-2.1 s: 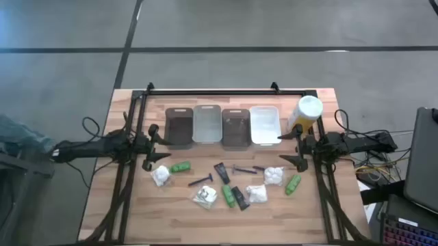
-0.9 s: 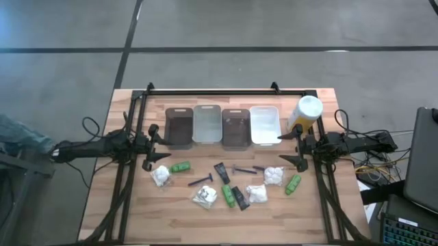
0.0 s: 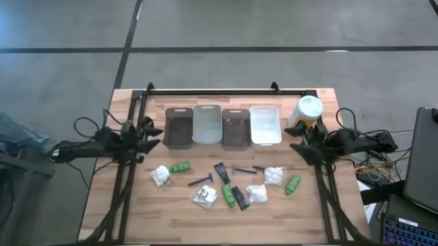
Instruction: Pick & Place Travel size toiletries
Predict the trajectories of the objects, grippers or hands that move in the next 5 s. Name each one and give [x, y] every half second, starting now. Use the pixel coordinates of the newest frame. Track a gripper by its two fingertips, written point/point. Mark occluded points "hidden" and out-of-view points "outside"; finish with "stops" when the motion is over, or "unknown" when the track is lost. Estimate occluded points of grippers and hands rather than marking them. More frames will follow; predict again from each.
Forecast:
small green bottle: [293, 184] [293, 184] [293, 184] [293, 184] [293, 184] [293, 184] [293, 184] [293, 184] [292, 185] [291, 186] [285, 172]
robot's left gripper: [164, 131]/[161, 139] [157, 127]/[151, 132] [160, 126]/[155, 131] [161, 128]/[155, 131] [161, 126]/[155, 129] [168, 131]/[164, 133] [170, 132]/[166, 134] stops
robot's right gripper: [290, 143]/[284, 130] [292, 133]/[282, 129] [261, 157]/[257, 153] [237, 166]/[237, 160] [247, 176]/[253, 164] [278, 179]/[290, 170] [289, 184]/[305, 179] [285, 185]/[301, 185] [287, 187]/[301, 186] [288, 188]/[294, 188] [281, 189]/[286, 188]

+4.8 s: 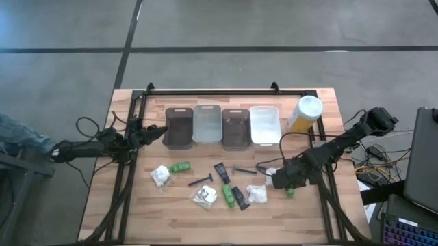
small green bottle: [291, 187] [275, 151] [267, 128] [265, 132] stops
dark blue disposable razor: [267, 169] [267, 169] [267, 169] [267, 169] [267, 169] [267, 169] hidden hidden [266, 172] [263, 162] [246, 136]
robot's right gripper: [287, 190]/[291, 189] [264, 157]/[268, 157] [263, 128]/[268, 128] [261, 133]/[269, 131] [254, 142]/[263, 136] [263, 172]/[267, 163] [261, 172]/[263, 164] [261, 174]/[263, 165] [262, 172]/[263, 171] [258, 160]/[258, 159] [239, 123]/[240, 123]

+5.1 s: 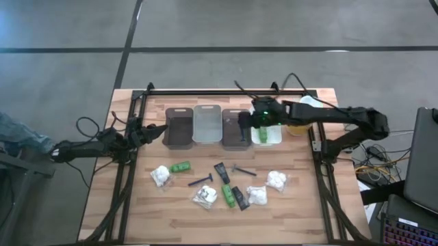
dark blue disposable razor: [242, 131] [236, 130] [235, 130] [235, 130] [235, 130] [235, 130] [235, 130] [235, 130] hidden [235, 131] [233, 134]
dark blue disposable razor: [244, 171] [244, 171] [244, 171] [244, 171] [244, 171] [244, 171] [244, 172] [244, 166] [238, 138] [238, 131] [238, 132]
robot's right gripper: [238, 123]/[239, 123] [233, 122]/[235, 122] [232, 122]/[238, 120] [244, 162]/[246, 155] [246, 174]/[247, 165] [241, 177]/[243, 167] [242, 173]/[242, 172] [241, 167]/[241, 166] [233, 126]/[234, 126] [233, 128]/[235, 128] [229, 129]/[236, 127]

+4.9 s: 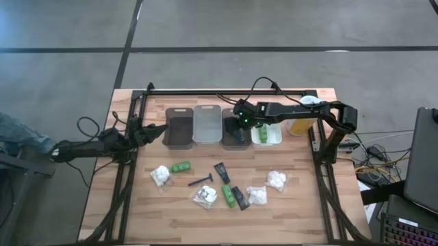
clear bag of cotton balls: [276, 180] [276, 180] [276, 180] [276, 180] [276, 180] [276, 180] [277, 181] [279, 183] [273, 182] [248, 163] [229, 141]
robot's left gripper: [170, 127]/[168, 128] [169, 126]/[167, 126] [171, 130]/[170, 130] [177, 140]/[179, 145] [181, 142]/[183, 148] [181, 143]/[183, 148] [181, 143]/[184, 148] [181, 143]/[184, 148] [181, 143]/[184, 147] [183, 141]/[185, 146] [189, 131]/[189, 139]
robot's right gripper: [230, 127]/[237, 127] [228, 138]/[235, 132] [229, 142]/[234, 137] [228, 148]/[235, 142] [246, 161]/[253, 155] [273, 175]/[280, 166] [268, 176]/[273, 169] [273, 180]/[276, 176] [267, 178]/[267, 178] [247, 157]/[247, 157] [219, 119]/[219, 119]

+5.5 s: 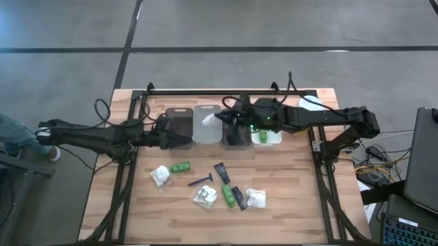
clear bag of cotton balls: [211, 120] [213, 111] [214, 106] [214, 101] [213, 100] [210, 103] [210, 104] [210, 104] [210, 105] [212, 107] [214, 112]
robot's left gripper: [190, 137]/[190, 137] [190, 128]/[185, 124] [202, 116]/[197, 109] [210, 109]/[204, 101] [208, 104]/[202, 94] [208, 103]/[202, 93] [208, 101]/[202, 94] [208, 100]/[203, 93] [207, 100]/[205, 97] [206, 99]/[206, 98] [207, 100]/[207, 100]
robot's right gripper: [215, 115]/[215, 115] [215, 104]/[215, 104] [215, 103]/[215, 103] [214, 101]/[214, 101] [213, 102]/[213, 102] [208, 108]/[208, 108] [209, 107]/[209, 107] [209, 108]/[209, 108] [209, 109]/[209, 109] [215, 115]/[215, 114] [227, 115]/[229, 105]

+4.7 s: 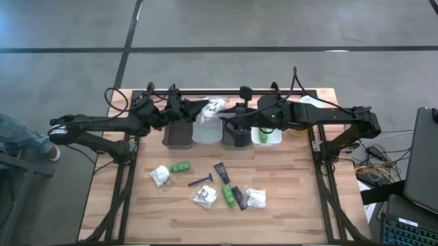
clear bag of cotton balls: [213, 109] [215, 113] [206, 111] [209, 112] [211, 113] [208, 112] [207, 114] [205, 117] stops
robot's left gripper: [206, 99]/[206, 99] [209, 104]/[209, 104] [203, 103]/[204, 103] [209, 102]/[210, 102] [209, 107]/[210, 107] [206, 104]/[207, 105] [204, 107]/[209, 110] [201, 99]/[209, 103] [205, 115]/[209, 121] [199, 146]/[203, 155] [183, 156]/[188, 166]
robot's right gripper: [219, 115]/[220, 112] [235, 114]/[238, 102] [241, 113]/[246, 97] [241, 112]/[247, 98] [245, 112]/[250, 100] [245, 112]/[251, 99] [244, 113]/[251, 98] [244, 114]/[252, 97] [252, 124]/[258, 108] [255, 138]/[261, 125] [257, 140]/[262, 128]

